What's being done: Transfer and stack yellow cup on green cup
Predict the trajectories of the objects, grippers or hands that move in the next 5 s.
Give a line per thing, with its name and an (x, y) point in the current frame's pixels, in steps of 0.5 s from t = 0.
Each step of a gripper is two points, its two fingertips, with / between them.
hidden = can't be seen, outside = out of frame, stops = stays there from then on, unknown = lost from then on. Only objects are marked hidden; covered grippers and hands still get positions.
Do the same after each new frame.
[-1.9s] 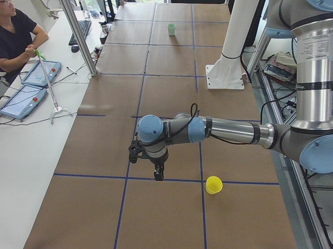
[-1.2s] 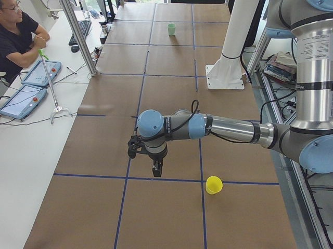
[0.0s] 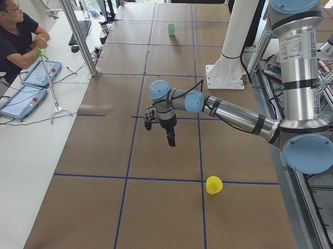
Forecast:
yellow cup: (214, 185) (214, 185) (214, 185) (214, 185) (214, 185) (214, 185) (215, 186) (215, 187) (215, 188) (215, 190) (201, 185)
robot's left gripper: (174, 146)/(172, 132) (181, 146)/(172, 137) (191, 149)/(177, 145) (202, 153)/(186, 155) (209, 166)/(193, 170) (215, 176)/(199, 181) (220, 180)/(206, 187) (223, 186)/(208, 192) (224, 190)/(210, 197) (225, 195)/(214, 200) (212, 200)/(200, 203)

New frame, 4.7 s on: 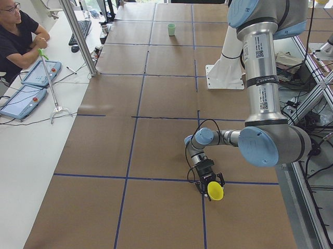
yellow cup: (215, 190) (190, 180) (165, 169) (140, 159) (135, 139) (130, 118) (129, 101) (137, 92) (146, 82) (154, 69) (159, 63)
robot's left gripper: (222, 197)/(211, 202) (199, 198)/(186, 199) (167, 184)/(155, 182) (143, 168)/(134, 163) (126, 142)/(122, 135) (121, 120)/(120, 113) (128, 110)/(130, 103) (134, 103)/(137, 96) (142, 89)/(147, 83) (150, 77)/(156, 73) (156, 64)/(162, 60)
robot's right gripper: (182, 2)/(179, 1) (181, 2)/(178, 0) (181, 1)/outside (181, 2)/(178, 0) (181, 3)/(178, 1) (182, 3)/(179, 2) (181, 2)/(178, 1) (180, 2)/(177, 1) (177, 3)/(175, 2) (172, 5)/(170, 4) (164, 15)/(163, 14)

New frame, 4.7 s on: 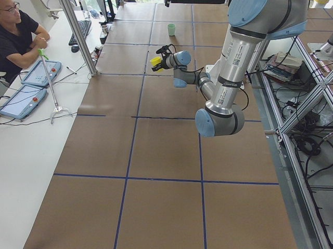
yellow cup: (157, 64) (161, 62) (164, 60) (168, 59) (169, 57) (170, 56) (171, 55) (170, 55) (170, 54) (170, 54) (168, 53)
robot's left gripper: (152, 70)/(159, 66) (158, 63)/(164, 59) (162, 63)/(167, 59) (163, 63)/(169, 59) (164, 61)/(170, 58) (165, 60)/(171, 58) (165, 59)/(171, 56) (166, 58)/(172, 55) (166, 57)/(172, 54) stops
robot's right gripper: (168, 9)/(166, 8) (162, 20)/(162, 19) (160, 28)/(161, 28) (163, 35)/(164, 35) (166, 42)/(168, 41) (170, 49)/(172, 46) (172, 51)/(173, 48) (171, 52)/(173, 49) (172, 53)/(173, 51) stops

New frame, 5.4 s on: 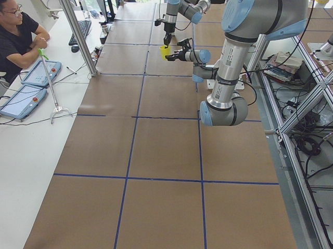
yellow cup: (165, 52) (159, 47) (158, 39) (159, 29) (161, 22) (165, 21) (169, 21) (170, 22) (171, 24) (172, 27) (172, 27)
robot's left gripper: (166, 57)/(174, 53) (166, 57)/(174, 53) (165, 56)/(174, 52) (167, 54)/(175, 48) (169, 55)/(176, 48) (170, 57)/(176, 49) (170, 59)/(176, 50) (170, 59)/(176, 51) (170, 59)/(176, 51) (169, 62)/(175, 54) (166, 69)/(170, 59)
robot's right gripper: (167, 51)/(167, 51) (162, 48)/(162, 48) (156, 37)/(156, 37) (159, 27)/(159, 27) (164, 20)/(164, 20) (170, 19)/(171, 19) (171, 19)/(171, 19) (171, 19)/(171, 19) (171, 20)/(173, 18) (169, 17)/(173, 13) (169, 12)/(171, 8)

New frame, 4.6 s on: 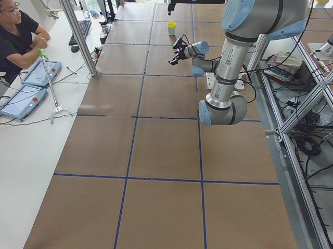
robot's left gripper: (169, 63)/(174, 54) (165, 70)/(169, 61) (155, 85)/(160, 75) (144, 114)/(152, 102) (143, 151)/(150, 136) (151, 171)/(157, 154) (159, 179)/(163, 161) (164, 175)/(166, 156) (164, 176)/(166, 157) (165, 174)/(167, 156) (167, 177)/(169, 159)
robot's right gripper: (169, 17)/(172, 13) (169, 11)/(171, 7) (169, 8)/(169, 4) (166, 5)/(166, 1) (166, 4)/(165, 0) (167, 5)/(167, 1) (169, 6)/(168, 2) (170, 6)/(169, 2) stops

